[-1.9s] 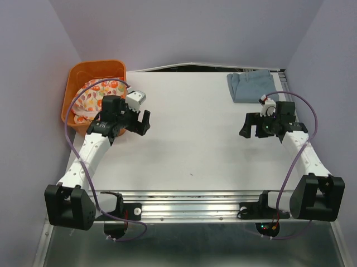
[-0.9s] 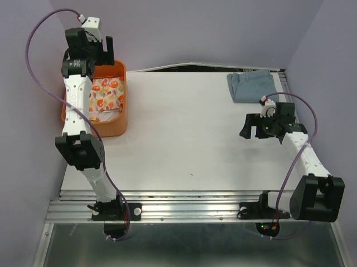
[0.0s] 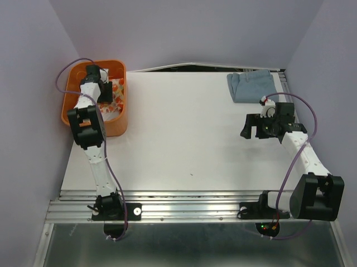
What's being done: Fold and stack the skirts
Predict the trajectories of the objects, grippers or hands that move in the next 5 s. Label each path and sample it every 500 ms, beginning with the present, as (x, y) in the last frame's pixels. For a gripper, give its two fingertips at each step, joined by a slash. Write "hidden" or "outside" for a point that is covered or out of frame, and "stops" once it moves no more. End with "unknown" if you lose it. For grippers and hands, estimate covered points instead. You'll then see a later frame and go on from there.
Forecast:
orange floral skirt: (101, 101) (99, 63) (132, 79) (177, 120) (177, 108) (186, 131) (191, 152) (191, 152) (192, 151) (192, 150) (195, 143)
robot's left gripper: (102, 102)/(110, 102) (97, 66)/(97, 66) (112, 2)/(112, 2) (172, 104)/(172, 104) (180, 74)/(180, 74) (194, 158)/(194, 176) (192, 99)/(200, 116) (195, 115)/(202, 128) (201, 125)/(202, 140) (186, 145)/(186, 145) (185, 175)/(181, 187)
robot's right gripper: (241, 134)/(257, 133) (241, 133)/(257, 133) (241, 132)/(257, 132) (241, 134)/(256, 134) (241, 134)/(257, 133) (240, 134)/(255, 134) (233, 136)/(245, 136) (219, 131)/(229, 132) (215, 132)/(218, 133) (214, 121)/(214, 121) (208, 98)/(214, 99)

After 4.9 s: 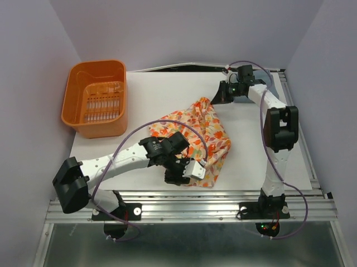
orange floral skirt: (195, 142) (194, 144) (194, 144) (190, 148) (186, 151) (182, 152) stops
robot's left gripper: (183, 175)/(180, 185) (185, 120)/(189, 131) (173, 127)/(180, 134) (163, 141)/(166, 145) (156, 149)/(156, 149) (155, 140)/(160, 148) (166, 111)/(173, 117) (165, 108)/(172, 114) (165, 111)/(171, 116) (170, 108)/(178, 111) (179, 116)/(185, 117)
robot's right gripper: (211, 103)/(211, 103) (214, 102)/(223, 102) (210, 131)/(219, 129) (211, 139)/(212, 138) (229, 122)/(229, 122) (219, 124)/(224, 122) (199, 138)/(204, 132) (206, 142)/(208, 133) (208, 144)/(208, 144) (207, 119)/(207, 119) (210, 120)/(210, 120)

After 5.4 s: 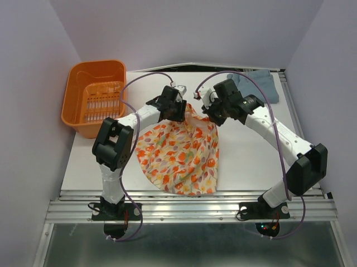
orange floral skirt: (181, 154) (181, 154) (181, 154) (191, 126) (202, 94) (197, 100) (193, 106) (185, 129) (179, 141) stops
robot's left gripper: (177, 118)/(185, 119) (180, 121)/(188, 122) (185, 120)/(190, 121) (173, 117)/(173, 117) (162, 64)/(162, 64) (152, 80)/(152, 80) (134, 84)/(134, 84) (122, 99)/(122, 99) (133, 89)/(149, 85) (130, 82)/(147, 82) (152, 99)/(155, 101)
robot's right gripper: (211, 119)/(211, 119) (211, 119)/(211, 119) (211, 119)/(211, 119) (225, 110)/(225, 110) (255, 79)/(255, 79) (252, 80)/(252, 80) (250, 87)/(250, 87) (247, 108)/(247, 108) (238, 112)/(252, 111) (230, 100)/(240, 97) (208, 119)/(213, 116)

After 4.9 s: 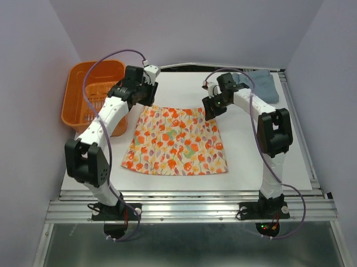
orange floral skirt: (176, 142) (176, 142) (180, 148) (181, 149) (181, 149) (181, 152) (183, 153) (179, 150) (180, 151) (181, 148) (183, 146)
robot's left gripper: (148, 99)/(154, 101) (154, 108)/(155, 108) (171, 107)/(174, 109) (159, 85)/(168, 91) (160, 102)/(166, 106) (172, 112)/(172, 112) (180, 120)/(180, 120) (150, 93)/(158, 96) (154, 116)/(160, 119) (156, 133)/(159, 135) (171, 113)/(175, 116)
robot's right gripper: (206, 119)/(212, 116) (213, 123)/(219, 120) (221, 138)/(226, 134) (222, 125)/(233, 120) (221, 130)/(231, 127) (223, 130)/(225, 129) (224, 130)/(224, 130) (227, 135)/(227, 135) (224, 125)/(231, 123) (222, 132)/(223, 132) (231, 157)/(231, 157)

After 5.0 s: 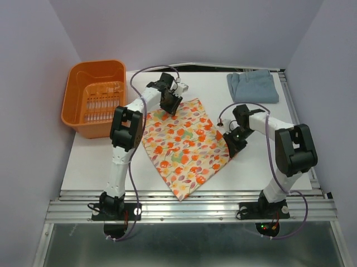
orange floral skirt: (183, 146) (183, 146) (184, 149) (186, 155) (188, 161) (189, 162) (189, 162) (189, 162) (188, 155) (187, 121) (190, 122)
robot's left gripper: (171, 113)/(175, 116) (185, 112)/(190, 117) (164, 122)/(170, 126) (171, 123)/(177, 126) (172, 133)/(177, 137) (167, 95)/(172, 101) (162, 107)/(167, 113) (161, 114)/(164, 119) (162, 115)/(162, 115) (160, 81)/(160, 81) (155, 92)/(155, 92)
robot's right gripper: (231, 157)/(231, 157) (218, 136)/(218, 136) (220, 144)/(220, 143) (217, 166)/(217, 166) (213, 138)/(216, 135) (219, 122)/(224, 117) (221, 128)/(224, 125) (223, 128)/(224, 127) (224, 125)/(224, 125) (226, 89)/(226, 89) (227, 102)/(227, 102)

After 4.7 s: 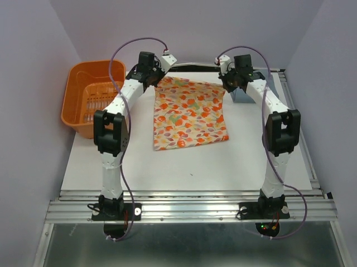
orange floral skirt: (189, 113) (190, 126) (192, 131) (193, 132) (193, 132) (190, 132) (183, 132) stops
robot's left gripper: (158, 78)/(158, 78) (154, 110)/(154, 110) (158, 141)/(158, 141) (160, 134)/(162, 140) (167, 132)/(169, 136) (169, 147)/(171, 150) (176, 156)/(177, 158) (190, 126)/(193, 129) (189, 132)/(193, 136) (190, 135)/(195, 139) (190, 134)/(190, 135)
robot's right gripper: (227, 86)/(227, 86) (225, 119)/(225, 119) (226, 133)/(226, 133) (222, 132)/(231, 122) (220, 138)/(228, 132) (222, 148)/(228, 145) (211, 124)/(217, 122) (209, 127)/(211, 127) (202, 135)/(202, 135) (202, 140)/(202, 140) (202, 140)/(202, 140)

